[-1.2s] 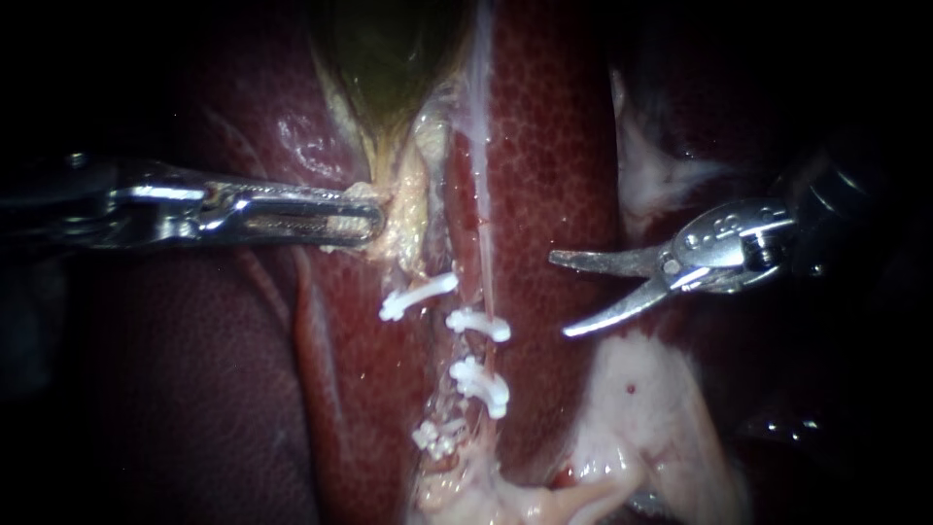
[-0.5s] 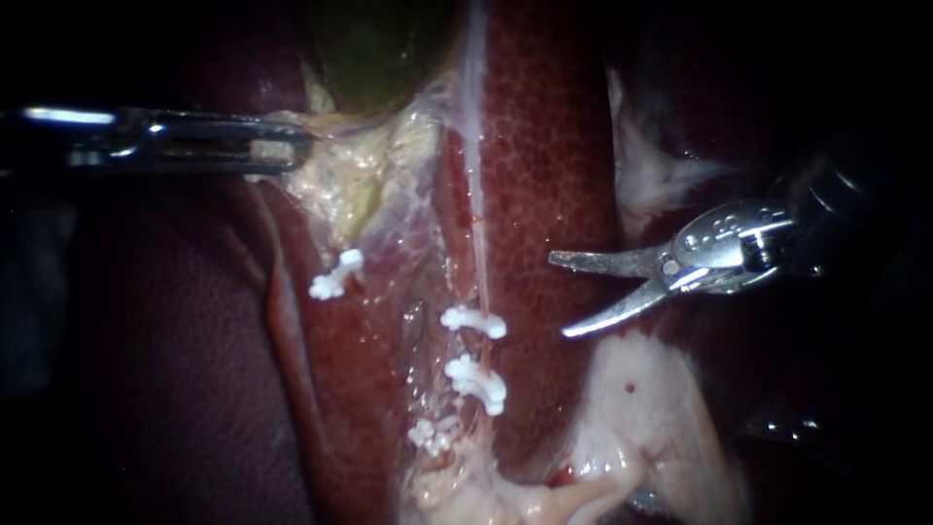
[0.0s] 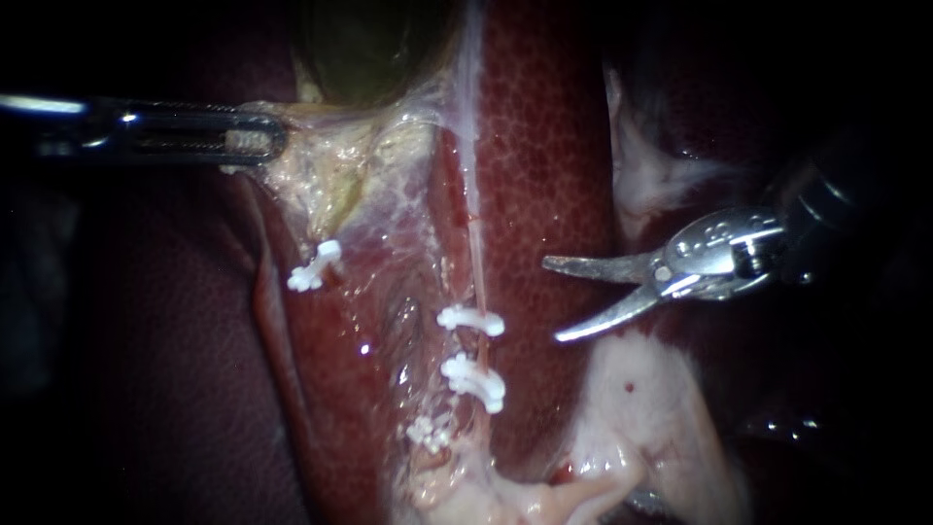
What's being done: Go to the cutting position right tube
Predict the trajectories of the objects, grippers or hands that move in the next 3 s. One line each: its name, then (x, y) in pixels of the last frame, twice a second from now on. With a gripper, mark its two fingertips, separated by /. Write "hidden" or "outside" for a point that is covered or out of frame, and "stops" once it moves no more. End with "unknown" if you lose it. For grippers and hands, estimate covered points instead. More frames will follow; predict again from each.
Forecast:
white surgical clip: (471, 319) (471, 319) (471, 319) (471, 319) (463, 320) (454, 321) (446, 322)
white surgical clip: (475, 381) (475, 381) (475, 381) (475, 381) (467, 384) (460, 386) (452, 389)
thin pale tube: (478, 280) (478, 280) (478, 280) (478, 280) (472, 281) (466, 283) (459, 284)
right gripper: (544, 262)/(555, 338) (515, 308)/(509, 370) (499, 324)/(489, 382) (484, 341)/(469, 394) (455, 340)/(444, 394) (426, 339)/(419, 395) (397, 338)/(394, 395)

